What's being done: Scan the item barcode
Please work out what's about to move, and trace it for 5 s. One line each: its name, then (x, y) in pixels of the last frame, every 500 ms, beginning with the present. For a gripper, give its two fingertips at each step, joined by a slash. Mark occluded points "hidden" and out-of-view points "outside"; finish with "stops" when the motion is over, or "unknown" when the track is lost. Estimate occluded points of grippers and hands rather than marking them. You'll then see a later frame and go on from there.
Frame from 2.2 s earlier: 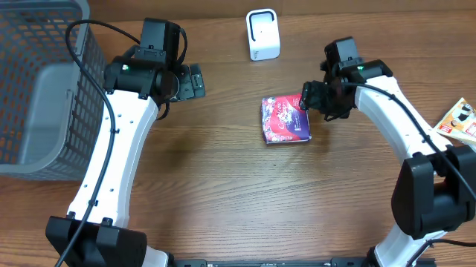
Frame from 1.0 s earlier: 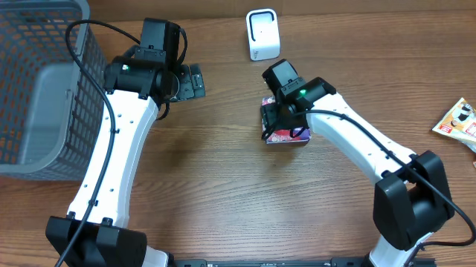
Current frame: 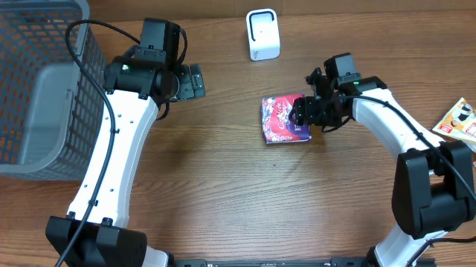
pink and purple liner pack: (286, 119) (287, 120) (289, 122) (289, 122) (289, 122) (289, 122) (289, 122) (300, 117) (310, 112) (308, 119) (296, 134)
robot's right gripper: (290, 119)/(312, 119) (291, 125)/(311, 125) (298, 127)/(318, 129) (277, 117)/(301, 112) (269, 135)/(292, 126) (272, 133)/(295, 124) (299, 103)/(333, 106) (289, 117)/(307, 120) (303, 120)/(311, 122) (321, 114)/(327, 114) (291, 139)/(309, 133)

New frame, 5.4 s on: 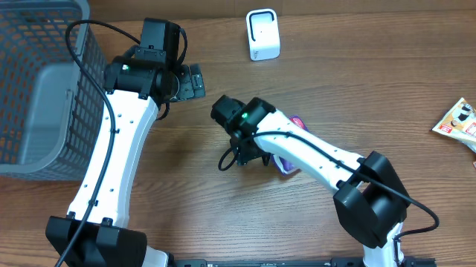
pink and purple liner pack: (287, 145) (290, 146) (288, 148) (275, 146) (266, 143) stops
robot's left gripper: (155, 94)/(195, 85) (155, 94)/(195, 85) (155, 94)/(195, 85) (155, 94)/(195, 86) (155, 94)/(195, 86) (155, 92)/(195, 82) (154, 93)/(194, 84) (146, 103)/(184, 88) stops
robot's right gripper: (250, 154)/(282, 144) (291, 114)/(328, 113) (319, 147)/(330, 149) (292, 140)/(300, 142) (297, 128)/(311, 132) (304, 117)/(331, 122) (249, 143)/(275, 131) (241, 150)/(262, 134) (262, 123)/(291, 111) (272, 126)/(292, 122) (252, 147)/(257, 143)

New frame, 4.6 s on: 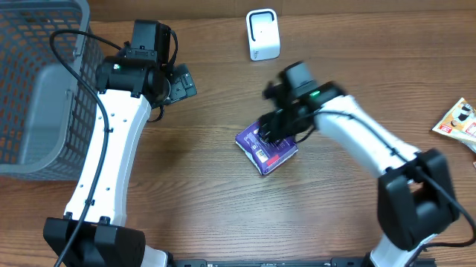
pink and purple liner pack: (266, 143) (266, 143) (277, 137) (295, 127) (300, 125) (304, 126) (300, 127) (277, 126) (254, 126) (268, 124) (268, 124)
robot's right gripper: (258, 137)/(279, 129) (250, 148)/(250, 148) (250, 153)/(250, 153) (282, 136)/(285, 134) (262, 132)/(283, 114) (277, 130)/(293, 117) (287, 122)/(288, 122) (252, 105)/(252, 105) (255, 110)/(255, 110) (316, 106)/(325, 111) (303, 98)/(311, 101)

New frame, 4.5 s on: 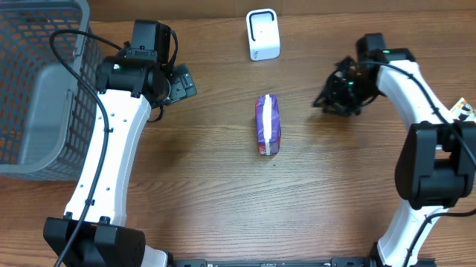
pink and purple liner pack: (268, 124) (268, 124) (268, 124) (268, 124) (281, 129) (308, 130) (308, 130) (307, 130) (303, 103) (296, 59) (290, 15)
robot's right gripper: (316, 106)/(325, 111) (303, 98)/(311, 101) (254, 116)/(281, 112) (254, 125)/(290, 122) (282, 117)/(313, 115) (298, 109)/(332, 110) (321, 109)/(344, 115) (311, 128)/(326, 133) (313, 129)/(313, 129) (303, 70)/(303, 70) (299, 17)/(299, 17)

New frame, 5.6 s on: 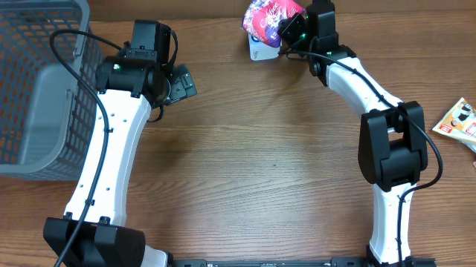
pink and purple liner pack: (271, 19) (262, 22) (320, 14) (405, 42) (467, 84) (455, 88) stops
robot's right gripper: (282, 24)/(282, 24) (273, 28)/(273, 28) (296, 24)/(296, 24) (469, 54)/(469, 54) outside outside outside (431, 146)/(458, 181) (422, 151)/(446, 188) (426, 148)/(452, 183) (364, 137)/(398, 137)

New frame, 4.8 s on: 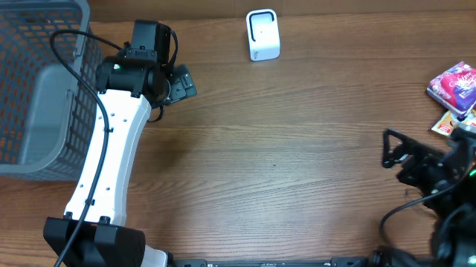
robot's right gripper: (384, 131)/(417, 144) (347, 150)/(380, 141) (342, 155)/(375, 146) (341, 155)/(378, 147) (342, 155)/(382, 146) (344, 154)/(384, 146) (349, 152)/(389, 147) stops

